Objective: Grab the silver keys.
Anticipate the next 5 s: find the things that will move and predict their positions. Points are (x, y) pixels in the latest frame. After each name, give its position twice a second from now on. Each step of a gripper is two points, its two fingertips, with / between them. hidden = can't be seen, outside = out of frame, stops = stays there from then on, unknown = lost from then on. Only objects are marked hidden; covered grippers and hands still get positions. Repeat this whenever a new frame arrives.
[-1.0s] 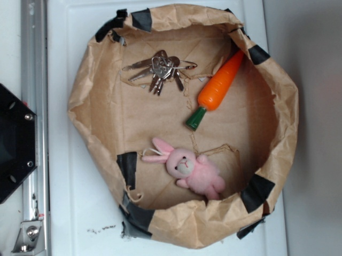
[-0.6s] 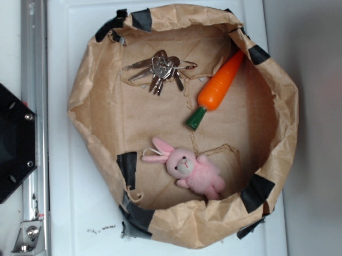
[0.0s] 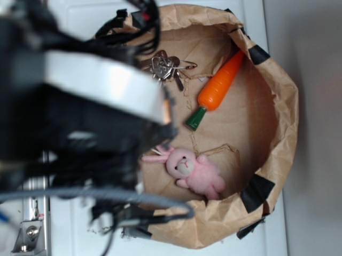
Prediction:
robot's right gripper: (89, 117)/(90, 195) (152, 90)/(159, 155) (157, 73)/(166, 129) (162, 82)/(173, 133) (167, 67)/(181, 116) (166, 59)/(180, 109) (163, 63)/(177, 112) (164, 62)/(178, 111) (177, 65)/(189, 109) (179, 59)/(191, 104) (175, 58)/(185, 95)

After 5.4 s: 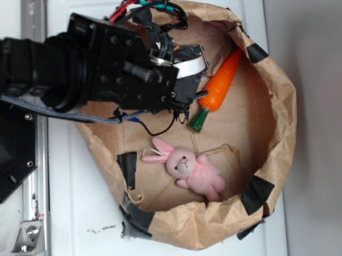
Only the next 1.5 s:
robot's right gripper: (174, 65)/(180, 83) (176, 67)/(180, 79) (170, 68)/(175, 80) (130, 71)/(134, 87)

